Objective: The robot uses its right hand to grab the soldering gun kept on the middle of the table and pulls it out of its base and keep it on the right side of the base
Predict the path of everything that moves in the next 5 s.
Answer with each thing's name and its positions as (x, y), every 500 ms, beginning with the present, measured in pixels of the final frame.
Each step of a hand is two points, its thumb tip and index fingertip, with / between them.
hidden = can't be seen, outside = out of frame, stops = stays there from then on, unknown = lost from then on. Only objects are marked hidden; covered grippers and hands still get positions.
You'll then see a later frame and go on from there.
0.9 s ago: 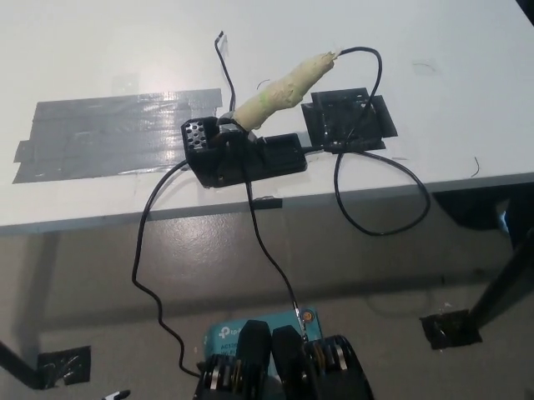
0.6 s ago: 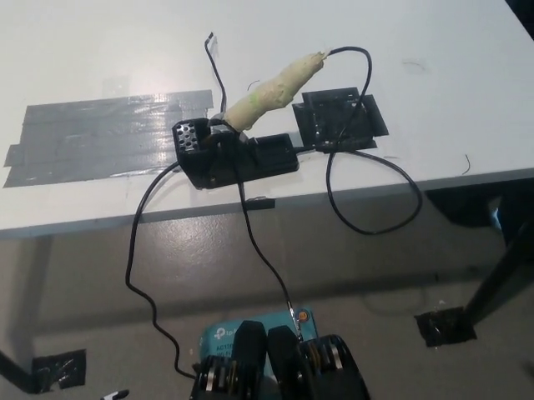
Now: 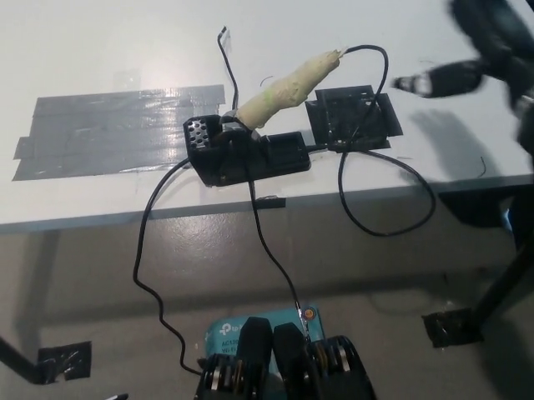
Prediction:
soldering iron with yellow taped handle: (280, 93) (280, 93) (280, 93) (282, 94) (285, 96) (291, 99) (299, 92) (322, 56) (362, 13) (383, 84) (388, 132)
right robot hand: (393, 83)/(417, 0) (329, 52)/(317, 3) (315, 119)/(259, 53) (323, 118)/(278, 61) (325, 113)/(288, 65) (323, 104)/(297, 74) (331, 95)/(308, 71) (357, 61)/(340, 40) (397, 28)/(391, 4) (413, 106)/(409, 79) (416, 157)/(412, 127)
left robot hand: (137, 398)/(128, 396) (138, 398)/(128, 393) (149, 398)/(140, 394) (156, 398)/(147, 393) (163, 398)/(154, 392) (168, 398)/(159, 395) (167, 398)/(159, 394) (166, 398)/(158, 393) (162, 398)/(154, 394) (161, 398)/(153, 397) (164, 398)/(155, 398)

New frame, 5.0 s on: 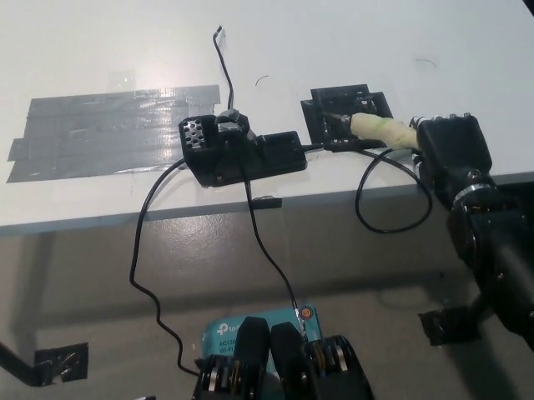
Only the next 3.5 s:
soldering iron with yellow taped handle: (388, 132) (395, 148) stops
right robot hand: (416, 157)/(412, 127) (419, 174)/(407, 132) (434, 202)/(416, 127) outside outside outside outside outside
left robot hand: (164, 398)/(155, 398) (165, 398)/(157, 398) (160, 398)/(151, 398) (159, 398)/(150, 398) (158, 398)/(149, 398) (151, 398)/(143, 394) (148, 398)/(139, 391) (149, 398)/(140, 388)

